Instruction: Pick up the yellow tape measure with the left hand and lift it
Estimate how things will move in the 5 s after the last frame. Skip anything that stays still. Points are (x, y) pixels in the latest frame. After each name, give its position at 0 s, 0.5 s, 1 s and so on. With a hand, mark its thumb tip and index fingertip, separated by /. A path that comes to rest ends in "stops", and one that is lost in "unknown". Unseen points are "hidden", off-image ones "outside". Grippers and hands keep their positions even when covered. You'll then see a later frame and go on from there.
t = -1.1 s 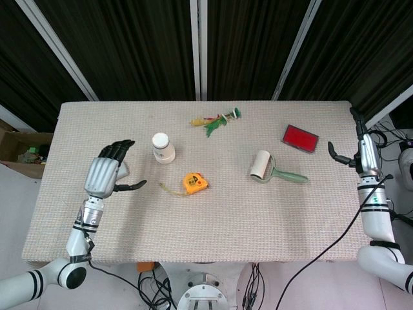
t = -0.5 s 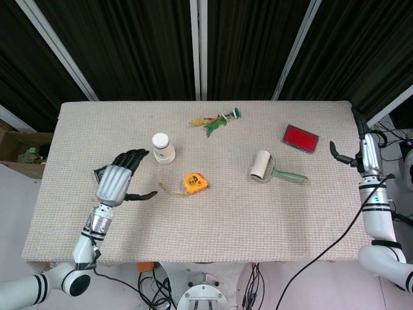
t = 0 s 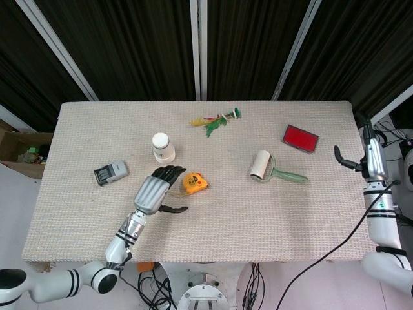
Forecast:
yellow tape measure: (194, 183) (194, 183) (194, 183) (194, 183) (194, 183) (194, 183) (195, 178) (198, 169) (204, 164) (211, 163) (214, 161)
left robot hand: (188, 208)/(187, 169) (197, 202)/(193, 168) (197, 195)/(190, 168) (202, 192)/(192, 169) (201, 192)/(193, 169) (198, 191)/(194, 169) (197, 188)/(197, 166) (202, 179)/(200, 156) (211, 173)/(205, 152) (219, 171)/(211, 151) (222, 170)/(214, 150)
right robot hand: (336, 146)/(357, 114) (343, 145)/(363, 114) (347, 145)/(368, 115) (349, 146)/(370, 116) (349, 148)/(370, 117) (351, 149)/(372, 119) (349, 150)/(370, 120) (318, 157)/(332, 123) (275, 164)/(279, 132) (244, 166)/(242, 142) (232, 166)/(229, 149)

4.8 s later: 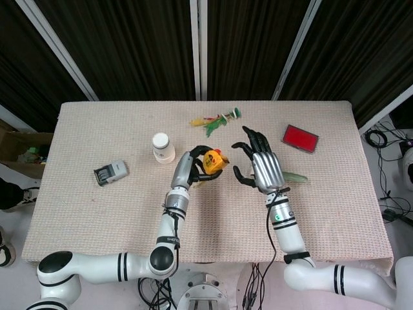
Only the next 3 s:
yellow tape measure: (214, 161) (214, 161) (215, 162) (215, 163) (214, 164) (212, 165) (206, 172)
left robot hand: (222, 170)/(214, 150) (222, 169)/(214, 149) (223, 170)/(214, 150) (223, 172)/(215, 152) (222, 173)/(214, 153) (219, 173)/(212, 153) (214, 180)/(206, 161)
right robot hand: (235, 166)/(232, 147) (228, 166)/(225, 154) (226, 165)/(224, 155) (226, 164)/(226, 156) (230, 161)/(230, 159) (233, 157)/(234, 155) (252, 139)/(254, 137)

